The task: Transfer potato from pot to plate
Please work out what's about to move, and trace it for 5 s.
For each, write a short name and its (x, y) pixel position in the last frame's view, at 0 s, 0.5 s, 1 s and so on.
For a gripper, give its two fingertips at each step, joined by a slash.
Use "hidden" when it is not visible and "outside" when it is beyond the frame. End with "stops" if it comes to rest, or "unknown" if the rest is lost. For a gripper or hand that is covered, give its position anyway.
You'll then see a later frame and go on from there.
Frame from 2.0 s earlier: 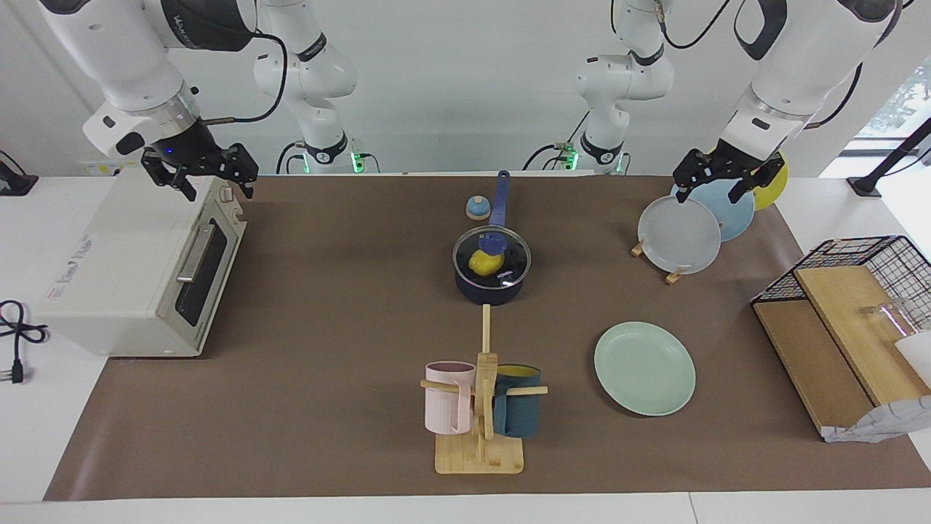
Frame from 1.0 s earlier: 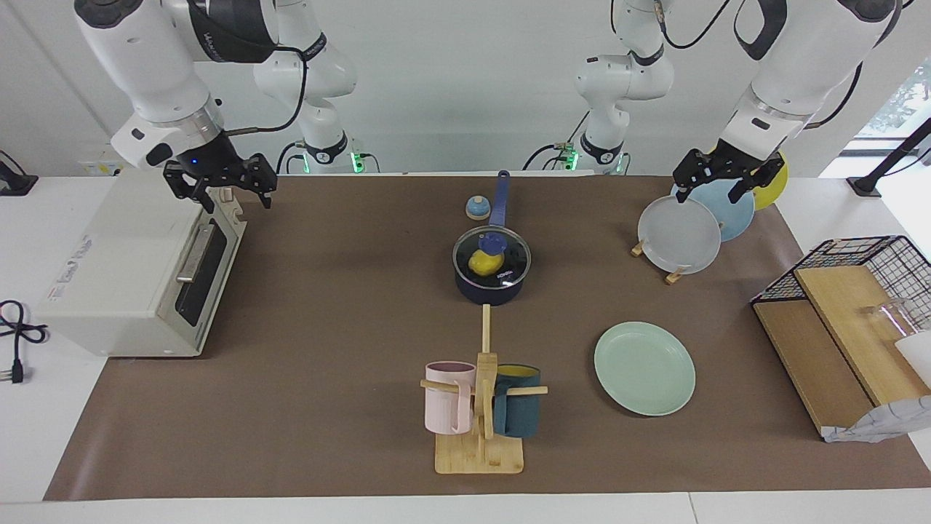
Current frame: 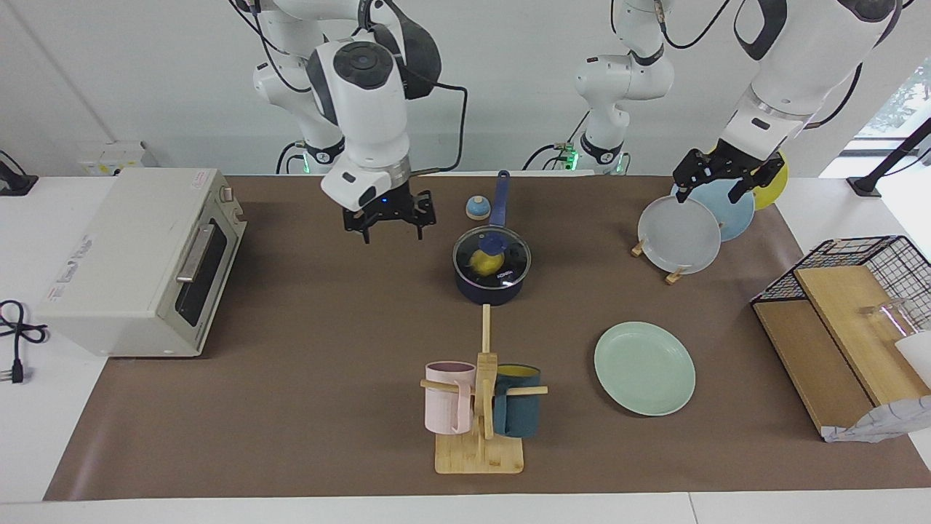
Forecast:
glass lid with blue knob: (492, 256) (492, 256) (492, 256) (494, 256) (482, 251) (446, 241) (360, 214) (304, 204) (285, 249) (284, 312) (288, 323)
robot's left gripper: (683, 199)/(732, 199) (683, 199)/(732, 199) (683, 199)/(732, 199) (683, 199)/(732, 199) (683, 199)/(732, 199) (683, 199)/(731, 199) (669, 198)/(718, 200) (619, 202)/(669, 207) (520, 209)/(564, 210) (469, 250)/(508, 248) (472, 252)/(509, 248)
robot's right gripper: (368, 241)/(416, 237) (450, 244)/(494, 240) (481, 250)/(521, 247) (475, 253)/(512, 250) (479, 254)/(504, 252) (433, 237)/(460, 235) (344, 214)/(374, 210) (269, 194)/(301, 189) (262, 252)/(291, 245) (263, 317)/(291, 308) (269, 326)/(295, 317)

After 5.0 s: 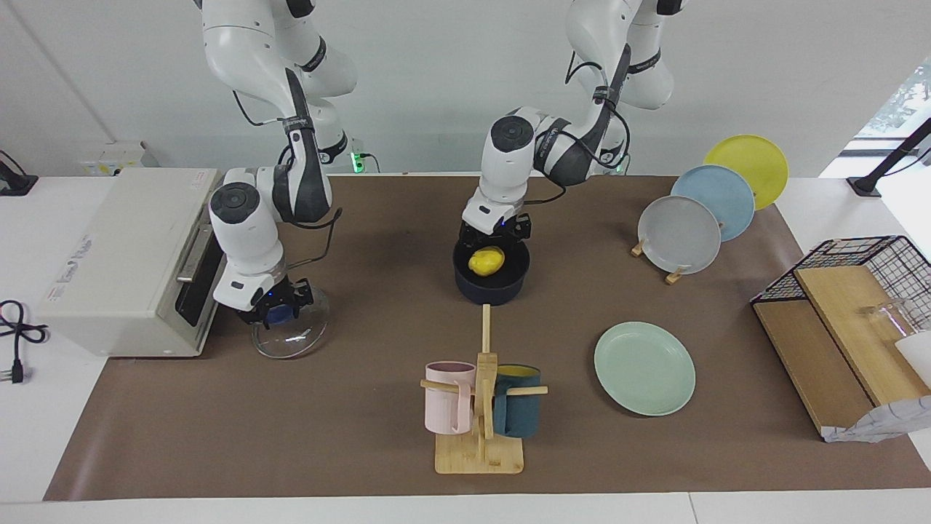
yellow potato: (487, 261) (487, 261) (487, 261) (487, 262) (487, 259) (509, 253) (573, 278) (638, 325) (658, 368) (653, 377) (653, 379)
robot's left gripper: (472, 252)/(509, 248) (470, 258)/(505, 252) (467, 261)/(501, 255) (470, 261)/(498, 256) (470, 261)/(499, 256) (484, 247)/(514, 243) (556, 270)/(589, 265) (634, 326)/(662, 314) (653, 377)/(667, 354) (655, 389)/(656, 361) (657, 389)/(658, 355)
robot's right gripper: (269, 326)/(295, 317) (248, 307)/(293, 294) (205, 212)/(260, 202) (198, 185)/(253, 181) (190, 185)/(245, 182) (182, 187)/(238, 185) (184, 189)/(239, 185) stops

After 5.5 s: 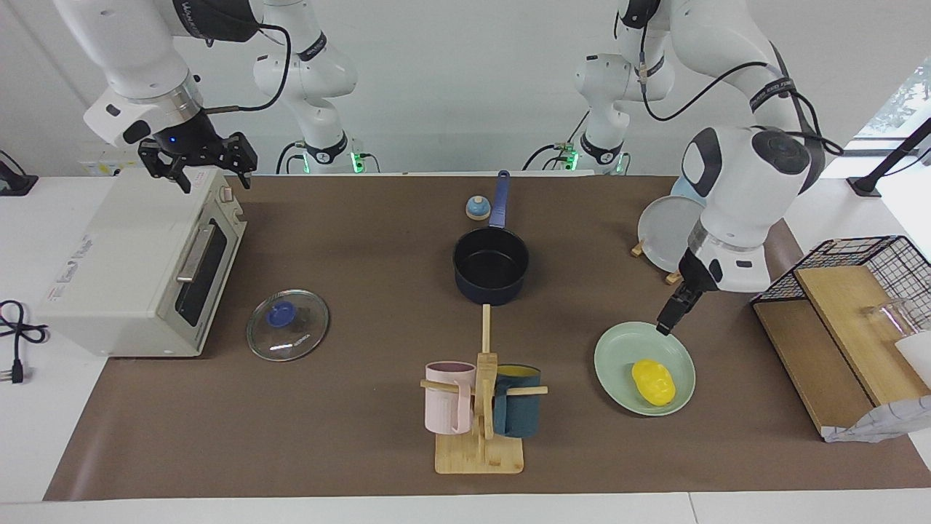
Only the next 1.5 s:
robot's left gripper: (665, 330)/(688, 304) (689, 242)/(738, 241) (694, 209)/(745, 210) (693, 191)/(744, 191)

